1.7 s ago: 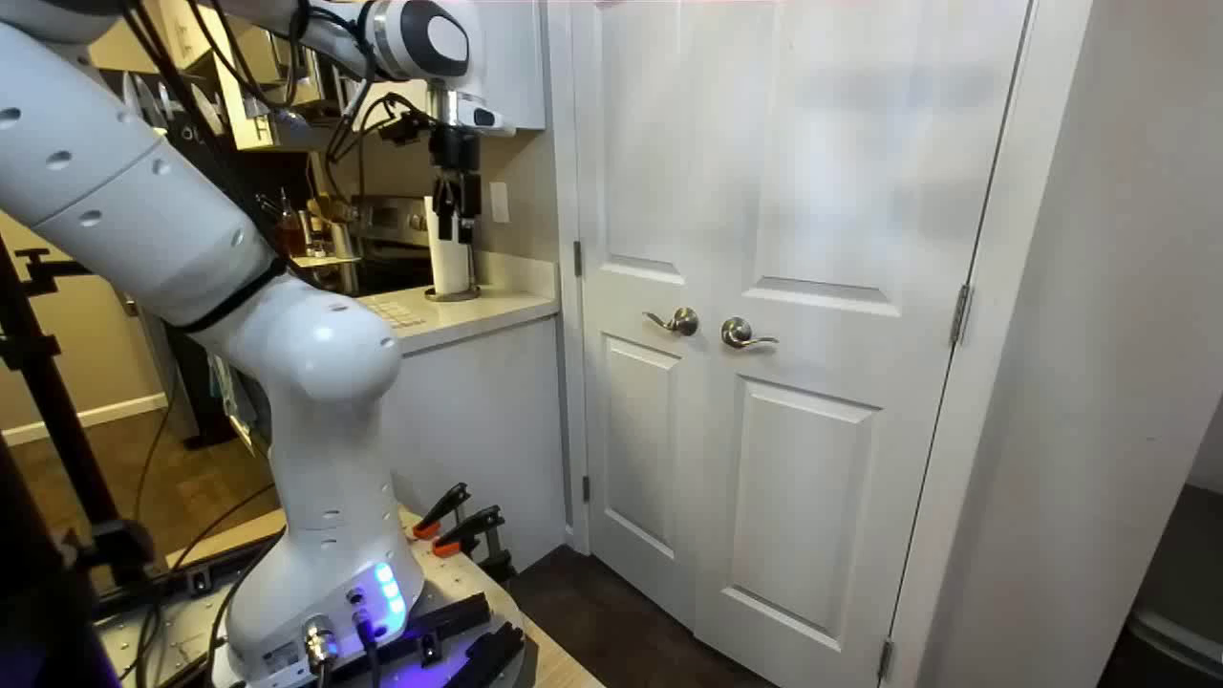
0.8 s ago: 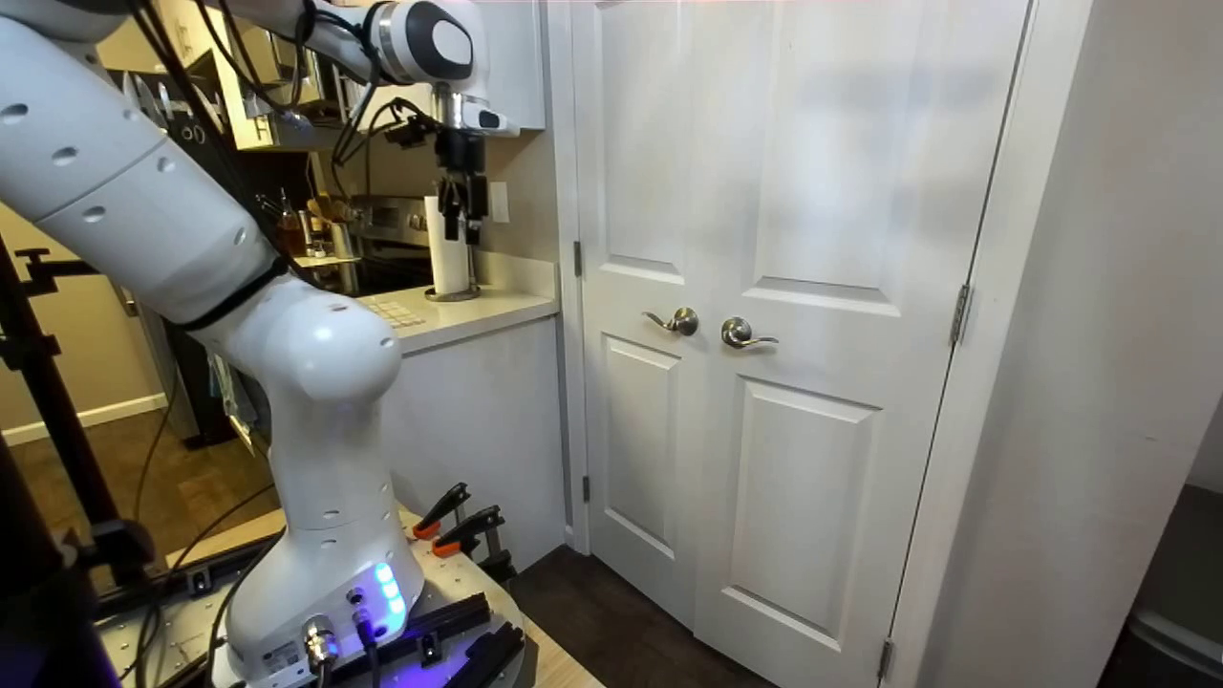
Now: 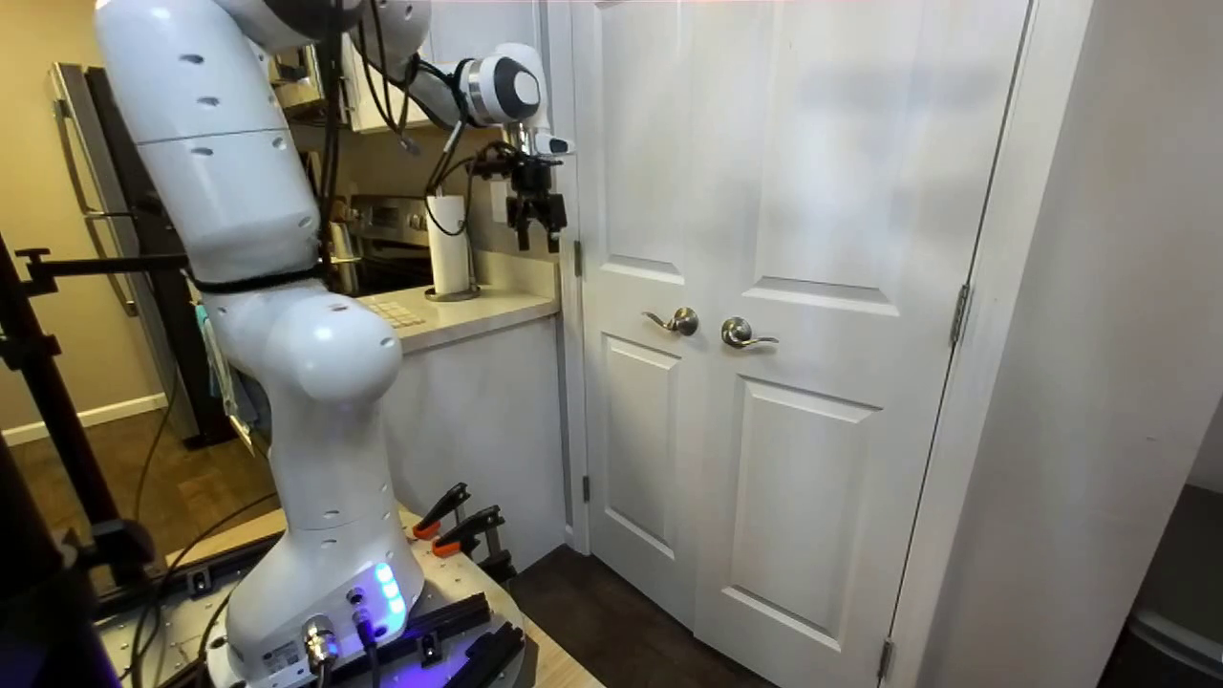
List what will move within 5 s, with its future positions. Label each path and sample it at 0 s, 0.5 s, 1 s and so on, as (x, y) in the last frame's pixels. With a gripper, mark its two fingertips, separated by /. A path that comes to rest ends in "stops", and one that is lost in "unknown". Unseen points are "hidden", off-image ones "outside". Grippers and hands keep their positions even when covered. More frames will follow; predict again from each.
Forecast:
gripper: (554, 252)/(528, 251) (597, 268)/(571, 265) (612, 290)/(587, 285) (612, 289)/(587, 285) (629, 292)/(604, 287) (647, 299)/(624, 293) (647, 300)/(633, 295) (643, 304)/(635, 299) (647, 307)/(647, 302) (641, 302)/(645, 298) (630, 316)/(637, 312)

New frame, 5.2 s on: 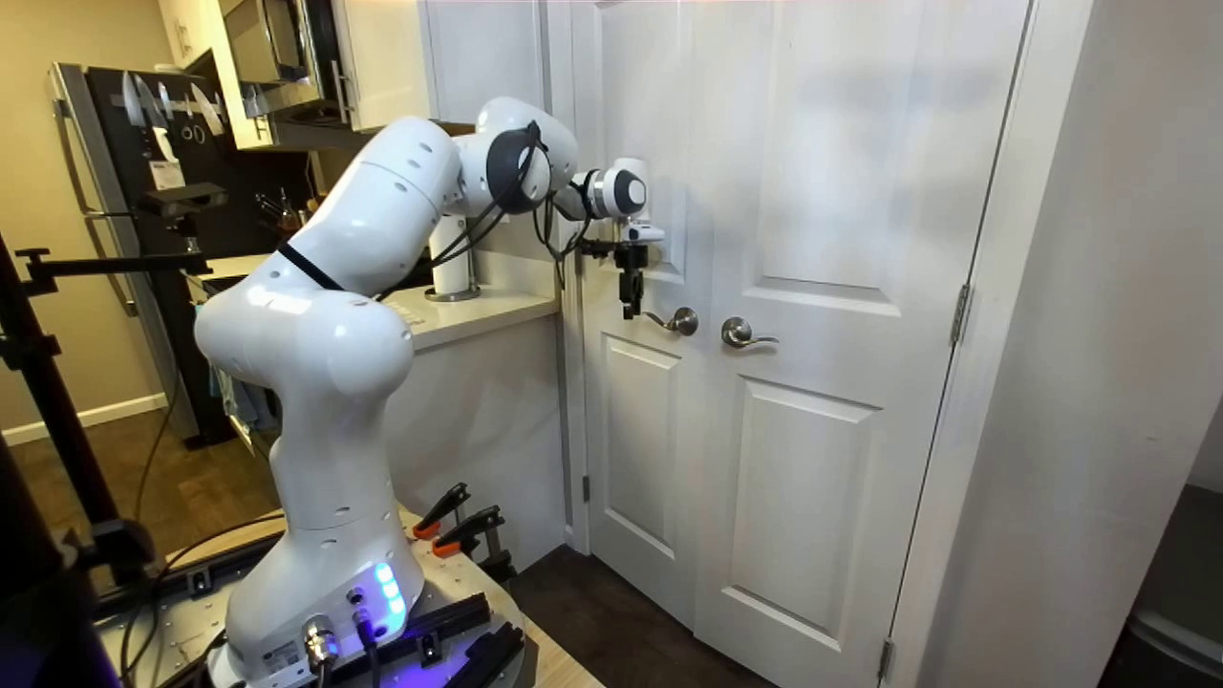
gripper: (629, 320)/(637, 316) (631, 319)/(640, 314) (646, 312)/(656, 303) (655, 306)/(661, 296) (668, 305)/(666, 296) (670, 306)/(667, 298) (667, 309)/(665, 300) (656, 313)/(662, 300) (647, 328)/(657, 311) stops

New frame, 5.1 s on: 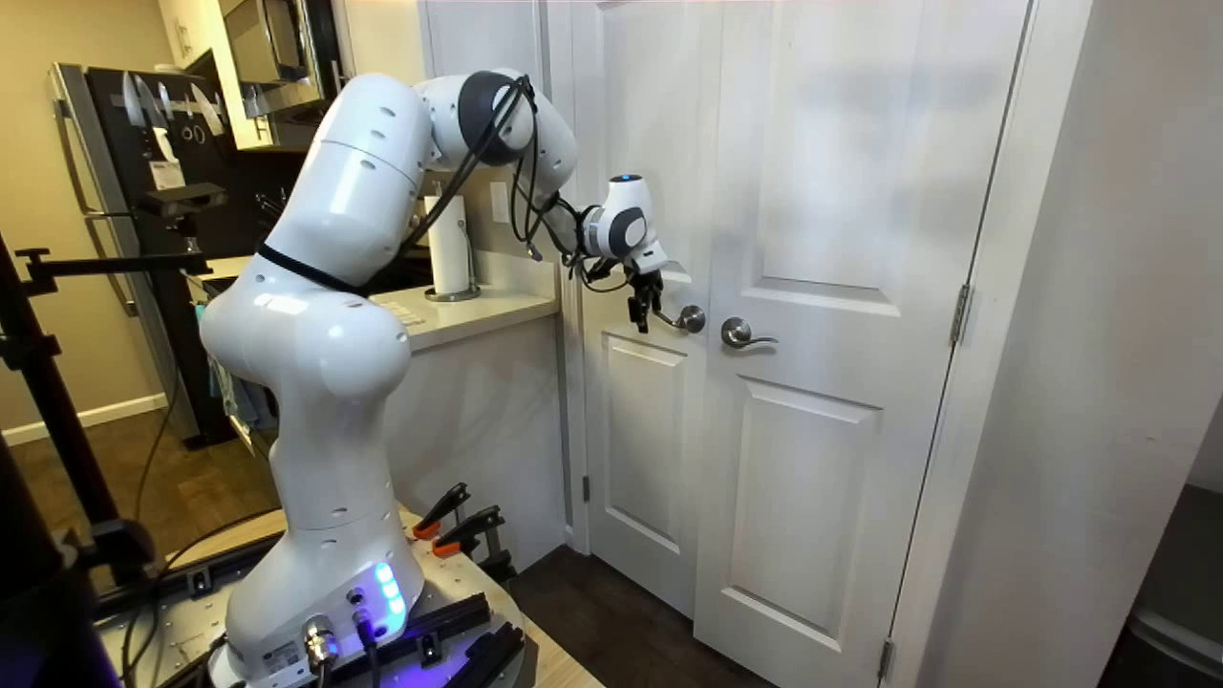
gripper: (645, 332)/(657, 312) (645, 334)/(660, 314) (646, 337)/(662, 317) (641, 336)/(659, 318) (620, 336)/(641, 324) (621, 336)/(642, 323) (620, 339)/(640, 323) (621, 295)/(631, 273) (619, 289)/(628, 267) (620, 296)/(631, 273) (620, 304)/(638, 281)

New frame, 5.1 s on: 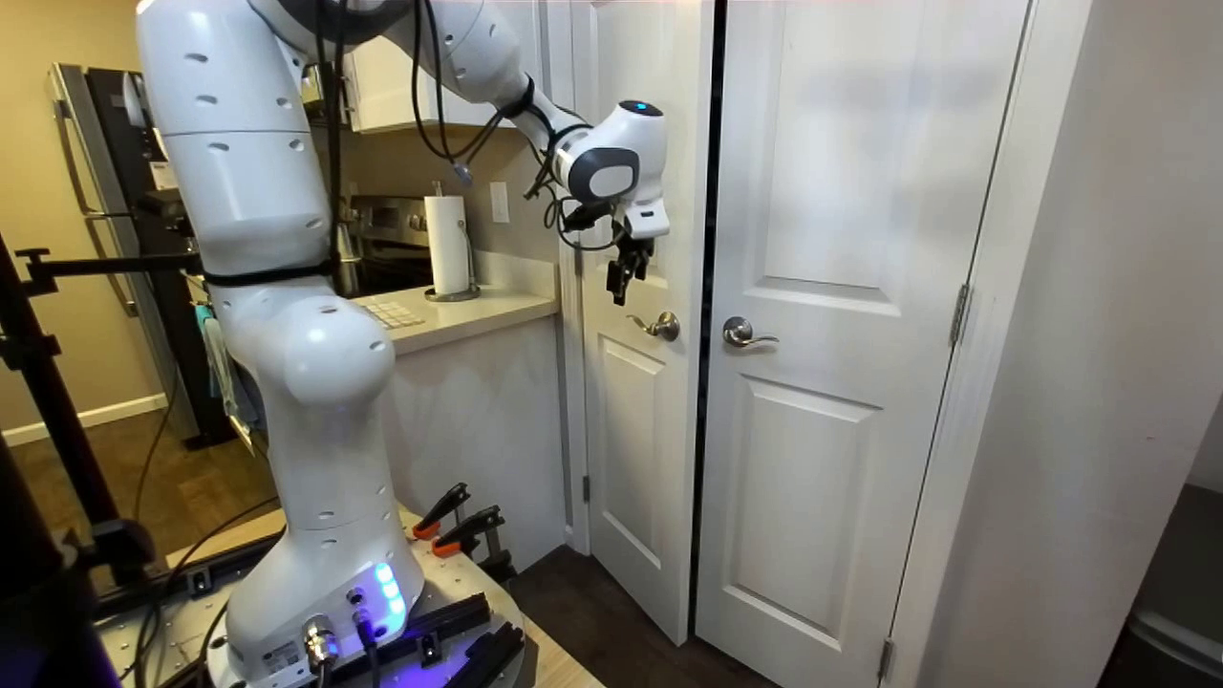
gripper: (619, 304)/(639, 281) (630, 306)/(656, 284) (669, 312)/(702, 291) (690, 302)/(726, 283) (686, 289)/(722, 272) (668, 293)/(703, 279) (669, 297)/(703, 282) (668, 296)/(703, 282) (663, 291)/(701, 281) (661, 282)/(700, 272) (659, 278)/(697, 268)

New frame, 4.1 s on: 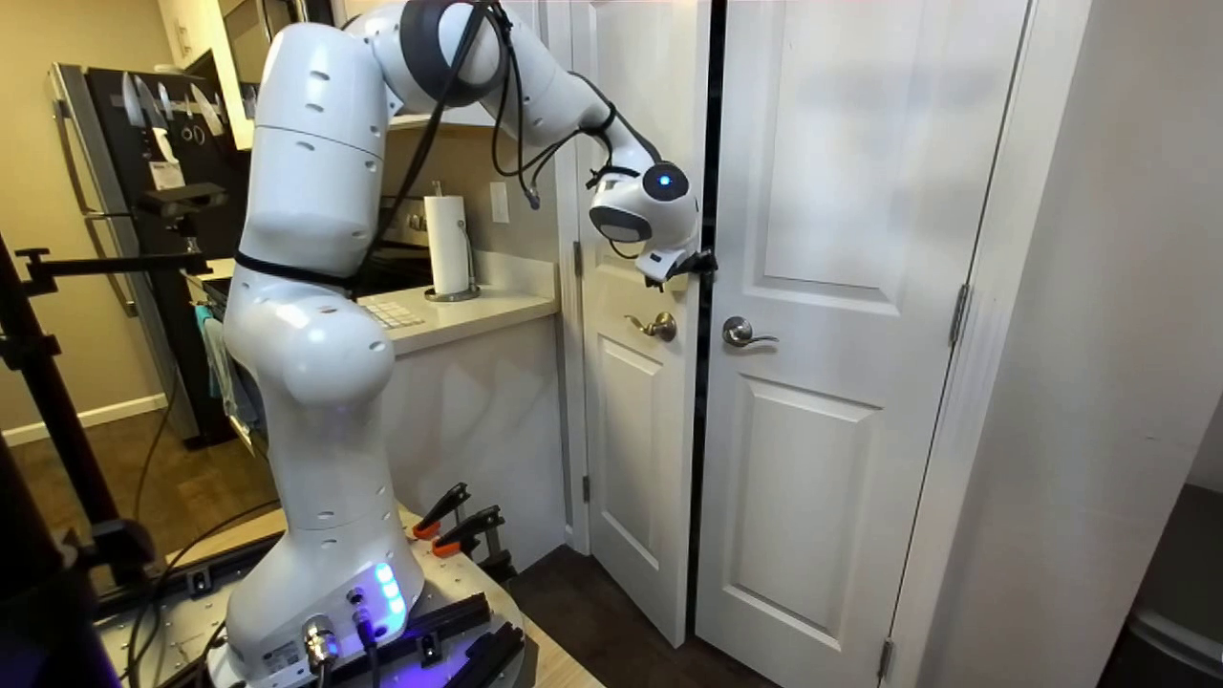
gripper: (662, 289)/(701, 280) (660, 280)/(699, 270) (659, 278)/(697, 268) (657, 276)/(695, 266) (655, 276)/(693, 267) (643, 279)/(680, 269) (637, 282)/(674, 270) (637, 282)/(674, 271) (636, 282)/(674, 272) (645, 249)/(684, 245) (679, 220)/(720, 218)

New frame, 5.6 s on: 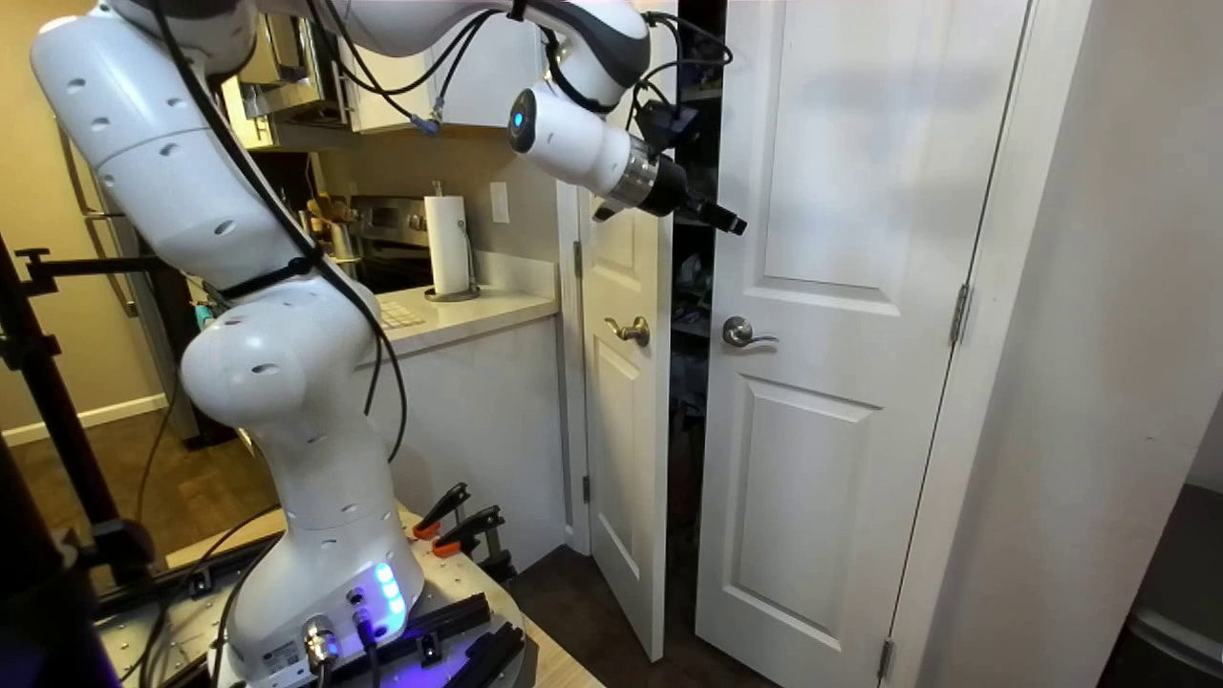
gripper: (709, 211)/(741, 228) (681, 208)/(707, 233) (672, 212)/(697, 240) (698, 218)/(721, 249) (705, 220)/(730, 251) (707, 219)/(729, 252) (694, 214)/(715, 249) (695, 209)/(716, 245) (689, 209)/(711, 245) (683, 214)/(706, 250) (674, 230)/(704, 258)

